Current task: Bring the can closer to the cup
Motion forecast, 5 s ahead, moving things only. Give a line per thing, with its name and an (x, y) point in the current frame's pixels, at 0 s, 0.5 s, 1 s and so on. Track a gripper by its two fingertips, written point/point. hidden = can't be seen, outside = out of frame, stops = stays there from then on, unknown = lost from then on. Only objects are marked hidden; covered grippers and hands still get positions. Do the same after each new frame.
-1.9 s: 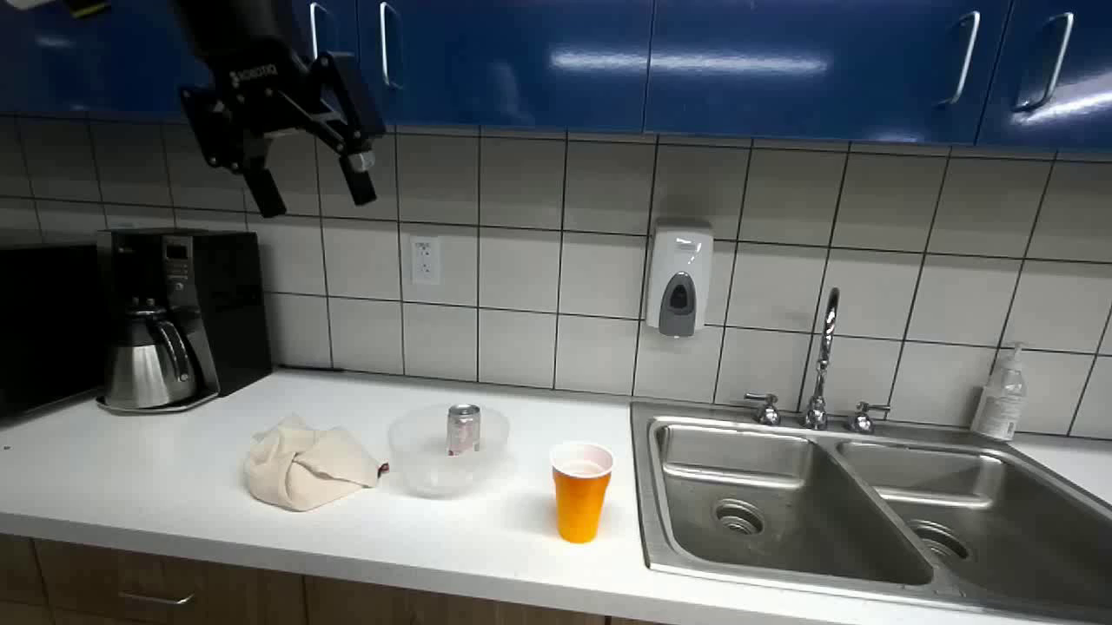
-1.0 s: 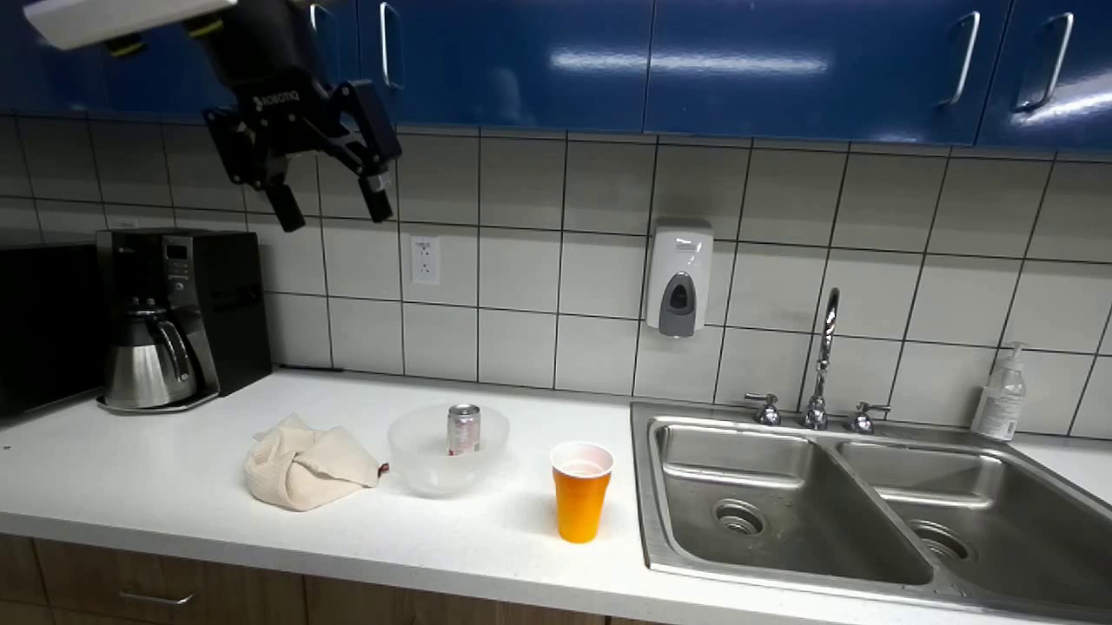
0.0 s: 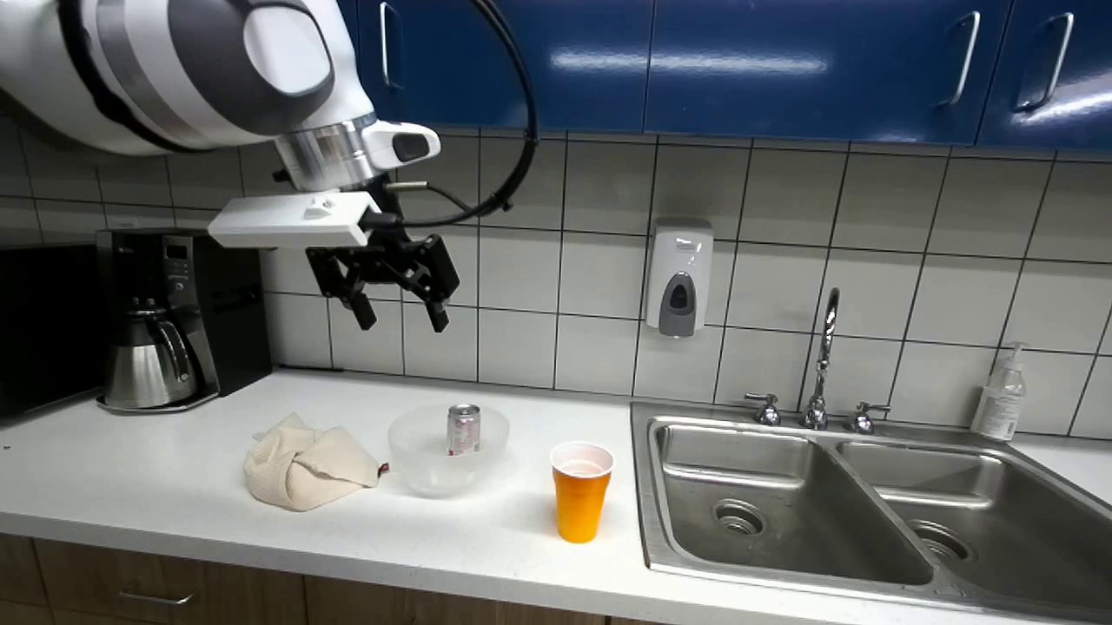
silver soda can: (464, 431) (464, 431) (464, 431) (464, 431) (464, 431) (464, 431) (466, 430) (469, 428) (474, 425) (484, 407) (494, 391)
gripper: (441, 326)/(373, 327) (476, 362)/(414, 361) (503, 378)/(446, 377) (500, 386)/(448, 387) (476, 421)/(429, 419) (478, 433)/(434, 431) (486, 433)/(445, 432) (482, 435)/(455, 434) (490, 431)/(463, 430) (501, 400)/(473, 399) (511, 383)/(481, 383)

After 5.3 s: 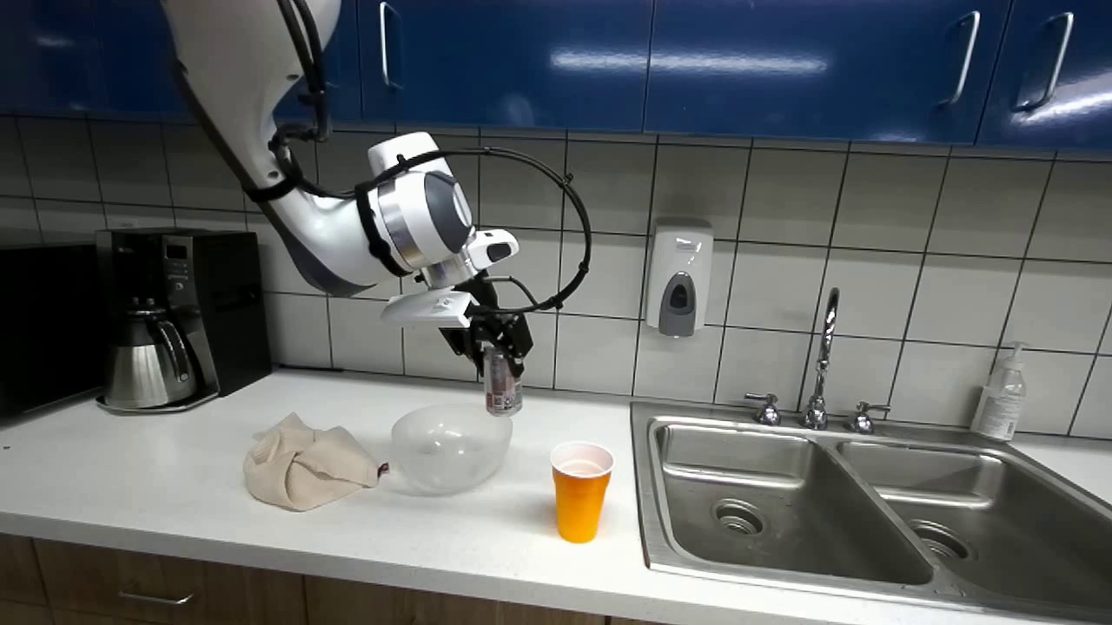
silver soda can: (500, 382) (501, 401) (500, 429) (500, 453) (506, 474) (516, 507) (530, 517) stops
gripper: (519, 375)/(487, 375) (518, 375)/(483, 375) (516, 412)/(478, 412) (519, 445)/(479, 445) (524, 464)/(485, 463) (531, 504)/(497, 497) (542, 520)/(512, 507) (551, 523)/(509, 504) (551, 497)/(509, 478) (533, 458)/(489, 440) (480, 428)/(433, 413)

